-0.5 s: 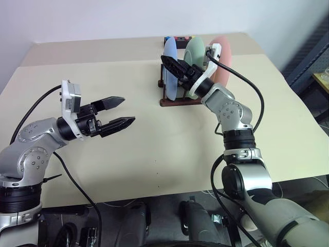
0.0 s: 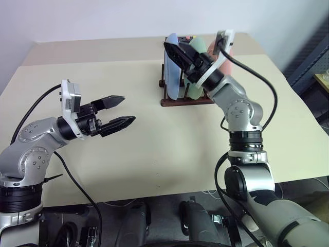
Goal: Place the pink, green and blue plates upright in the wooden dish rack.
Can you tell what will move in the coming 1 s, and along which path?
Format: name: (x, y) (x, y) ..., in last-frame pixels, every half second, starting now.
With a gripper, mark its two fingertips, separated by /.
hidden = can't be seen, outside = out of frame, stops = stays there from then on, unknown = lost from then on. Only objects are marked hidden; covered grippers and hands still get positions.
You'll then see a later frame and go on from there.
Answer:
left gripper: (125, 98)/(136, 118) (127, 95)/(137, 114) (118, 89)/(130, 109)
right gripper: (164, 43)/(179, 42) (172, 25)/(188, 23) (204, 90)/(221, 70)

